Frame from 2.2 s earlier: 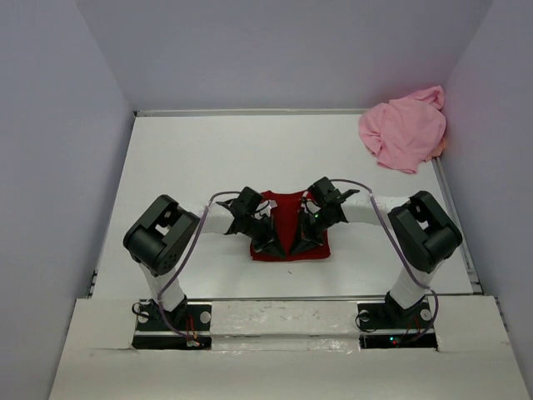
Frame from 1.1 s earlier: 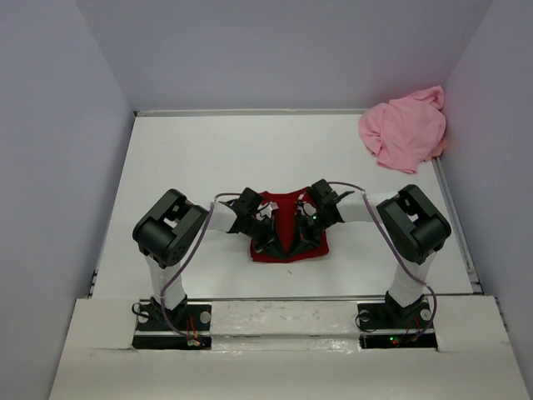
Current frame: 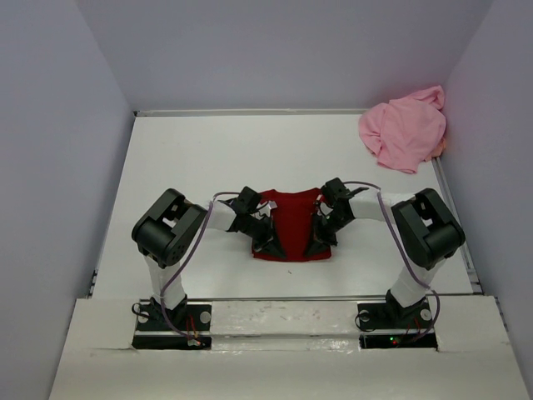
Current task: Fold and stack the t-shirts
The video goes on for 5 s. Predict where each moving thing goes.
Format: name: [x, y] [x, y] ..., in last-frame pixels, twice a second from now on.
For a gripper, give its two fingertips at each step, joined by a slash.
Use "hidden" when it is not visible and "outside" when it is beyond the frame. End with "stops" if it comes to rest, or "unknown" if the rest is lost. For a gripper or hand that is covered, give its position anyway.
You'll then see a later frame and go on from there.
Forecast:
robot's left gripper: [285, 256]/[285, 256] [285, 256]/[285, 256] [284, 256]/[284, 256] [283, 255]/[283, 255] [283, 255]/[283, 255] [283, 255]/[283, 255] [283, 255]/[283, 255] [283, 255]/[283, 255] [283, 254]/[283, 254] [283, 253]/[283, 253] [287, 232]/[287, 232]
robot's right gripper: [308, 256]/[308, 256] [320, 254]/[320, 254] [341, 250]/[341, 250] [337, 183]/[337, 183] [308, 201]/[308, 201] [300, 200]/[300, 200] [295, 206]/[295, 206] [291, 208]/[291, 208] [291, 208]/[291, 208] [289, 199]/[289, 199] [287, 179]/[298, 185]

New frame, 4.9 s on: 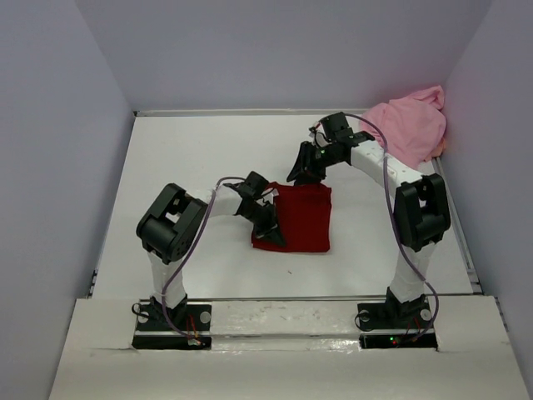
folded red t-shirt: [292, 218] [292, 217] [292, 217] [292, 217] [292, 217] [293, 217] [296, 216] [294, 209] [271, 181] [241, 166] [200, 156]
robot's left gripper: [285, 243]/[285, 243] [285, 188]/[295, 185] [243, 228]/[263, 220] [248, 228]/[266, 221] [255, 222]/[271, 215] [263, 221]/[270, 218] [268, 218]/[269, 218] [268, 210]/[268, 210] [244, 181]/[244, 181] [213, 169]/[213, 169] [172, 163]/[172, 163]
robot's right gripper: [287, 181]/[293, 184] [293, 182]/[306, 188] [309, 185]/[327, 192] [313, 192]/[330, 199] [316, 194]/[334, 202] [317, 196]/[334, 204] [317, 196]/[334, 204] [317, 196]/[334, 204] [319, 198]/[336, 206] [318, 198]/[336, 206] [319, 202]/[336, 210]

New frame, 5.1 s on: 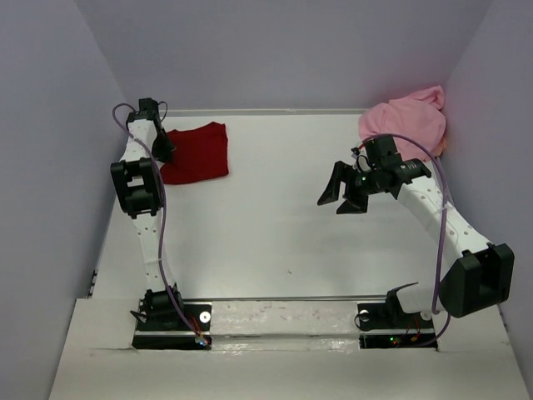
folded red t-shirt: [192, 154] [177, 152] [167, 148] [158, 145] [152, 143] [155, 142] [160, 141] stops
robot's left gripper: [170, 162]/[170, 162] [154, 159]/[154, 159] [143, 153]/[143, 153] [135, 149]/[135, 149] [126, 150]/[129, 149] [131, 146]/[134, 145] [131, 145]/[143, 142] [121, 146]/[142, 139] [129, 112]/[133, 110] [138, 138]/[138, 138] [135, 142]/[135, 142]

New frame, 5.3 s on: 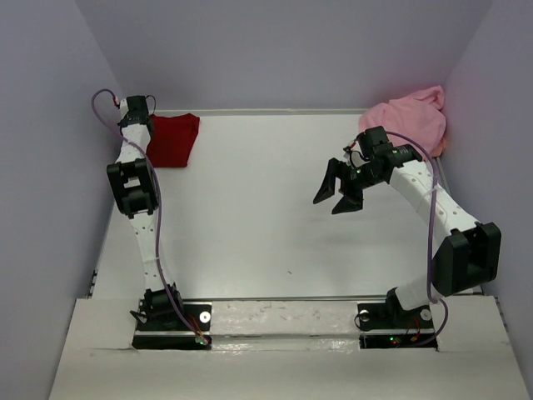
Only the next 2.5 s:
robot's left gripper: [134, 147]/[134, 147] [130, 146]/[130, 146] [138, 134]/[138, 134] [165, 157]/[165, 157] [174, 176]/[193, 170] [173, 177]/[201, 170]
robot's right gripper: [314, 201]/[332, 211] [314, 201]/[332, 211] [314, 199]/[330, 209] [312, 195]/[329, 203] [311, 183]/[328, 187] [312, 171]/[330, 174]

